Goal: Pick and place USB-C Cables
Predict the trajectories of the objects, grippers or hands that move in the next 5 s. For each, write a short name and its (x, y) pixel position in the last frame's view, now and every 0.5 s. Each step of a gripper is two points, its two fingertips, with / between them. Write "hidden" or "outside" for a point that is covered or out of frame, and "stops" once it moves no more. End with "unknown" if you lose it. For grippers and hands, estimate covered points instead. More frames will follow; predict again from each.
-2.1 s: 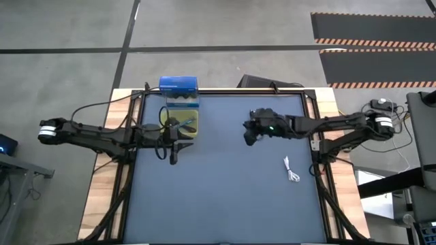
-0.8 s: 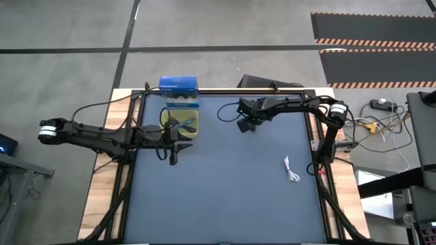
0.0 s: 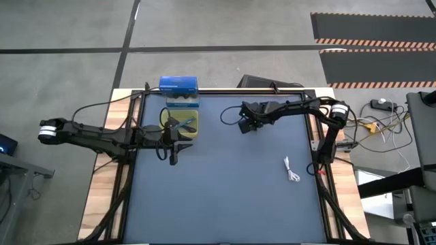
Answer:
black coiled USB-C cable: hidden hidden hidden (223, 131) (218, 137) (217, 139) (215, 140) (214, 141) (214, 143) (215, 145) (213, 147)
robot's left gripper: (192, 139)/(193, 143) (192, 139)/(193, 143) (192, 139)/(193, 143) (193, 138)/(194, 141) (192, 136)/(192, 139) (209, 140)/(209, 144) (217, 137)/(217, 147) (220, 139)/(220, 147) (220, 142)/(220, 144) (220, 144)/(220, 145) (218, 146)/(218, 147)
robot's right gripper: (250, 124)/(257, 121) (251, 125)/(251, 125) (244, 131)/(244, 130) (227, 139)/(227, 138) (219, 143)/(219, 142) (215, 144)/(215, 143) (215, 144)/(215, 144) (215, 145)/(215, 144) (215, 146)/(215, 143) (216, 149)/(217, 141) (228, 151)/(229, 143)

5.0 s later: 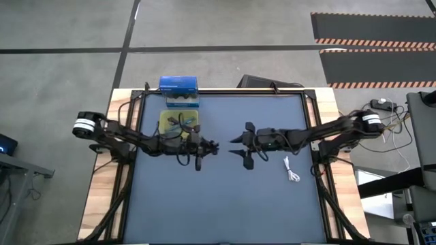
black coiled USB-C cable: (213, 147) (198, 139) hidden hidden hidden hidden hidden (176, 119) (176, 119) (176, 119) hidden
robot's left gripper: (218, 146)/(218, 147) (201, 138)/(202, 140) (188, 127)/(188, 128) (176, 125)/(176, 127) (178, 120)/(178, 122) (183, 117)/(183, 118) (185, 117)/(185, 118) (181, 117)/(181, 119) (180, 117)/(180, 119) stops
robot's right gripper: (228, 151)/(229, 143) (237, 149)/(238, 141) stops

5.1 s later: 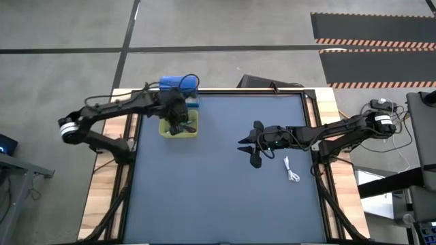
white coiled USB-C cable: (291, 170) (291, 170) (291, 170) (291, 170) (291, 170) (291, 170) (283, 168) (263, 164) (244, 160) (233, 156) (224, 151)
robot's left gripper: (182, 115)/(183, 118) (195, 121)/(196, 125) (196, 127)/(197, 130) (196, 127)/(197, 131) (195, 128)/(196, 131) (195, 128)/(196, 131) (195, 128)/(196, 131) (196, 128)/(197, 131) (197, 128)/(198, 131) (200, 138)/(200, 142) (201, 144)/(201, 148)
robot's right gripper: (237, 148)/(238, 144) (237, 149)/(238, 145) (243, 151)/(244, 147) (273, 160)/(276, 158) (285, 169)/(290, 166) (285, 173)/(290, 170) (285, 173)/(287, 172) (283, 172)/(283, 171) (246, 165)/(246, 164) (218, 155)/(218, 154) (210, 150)/(210, 149)

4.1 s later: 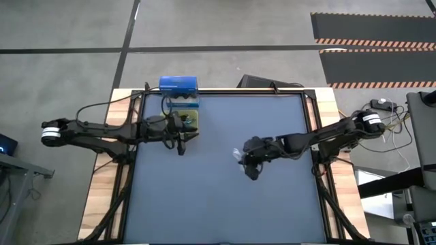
white coiled USB-C cable: (240, 159) (231, 155) (222, 150) (213, 146) (213, 145) (213, 145) (213, 144) (212, 145) (211, 146) (204, 145) (192, 138)
robot's left gripper: (198, 129)/(198, 132) (200, 140)/(201, 144) (202, 145)/(202, 149) (211, 148)/(211, 154) (215, 147)/(215, 154) (215, 150)/(216, 152) (215, 150)/(216, 152) (215, 151)/(215, 152) (214, 152)/(214, 154) (201, 152)/(201, 154) (187, 139)/(187, 140)
robot's right gripper: (239, 163)/(239, 162) (215, 154)/(215, 152) (210, 149)/(210, 147) (209, 148)/(209, 147) (209, 148)/(209, 146) (209, 148)/(209, 146) (209, 150)/(210, 144) (213, 150)/(213, 143) (225, 145)/(226, 138) (231, 143)/(233, 137) (231, 144)/(233, 137)

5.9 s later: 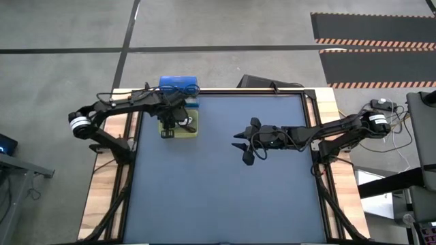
robot's left gripper: (176, 123)/(176, 125) (176, 124)/(176, 125) (177, 126)/(177, 128) (177, 127)/(177, 128) (177, 125)/(177, 128) (175, 119)/(175, 123) (177, 115)/(177, 119) (187, 123)/(188, 127) (194, 141)/(194, 145) (186, 149)/(186, 153) (177, 146)/(176, 150)

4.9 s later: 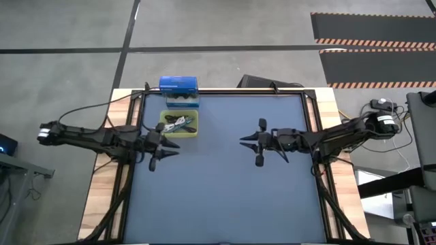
robot's left gripper: (178, 147)/(177, 151) (172, 145)/(171, 149) (166, 143)/(165, 147) (163, 142)/(162, 146) (164, 143)/(163, 148) (164, 142)/(163, 147) (164, 142)/(164, 147) (170, 146)/(169, 150) (173, 148)/(172, 152) stops
robot's right gripper: (239, 143)/(239, 140) (245, 140)/(245, 137) (255, 136)/(255, 134) (263, 133)/(264, 131) (267, 133)/(268, 131) (273, 133)/(273, 131) (279, 134)/(279, 132) (275, 137)/(276, 135) stops

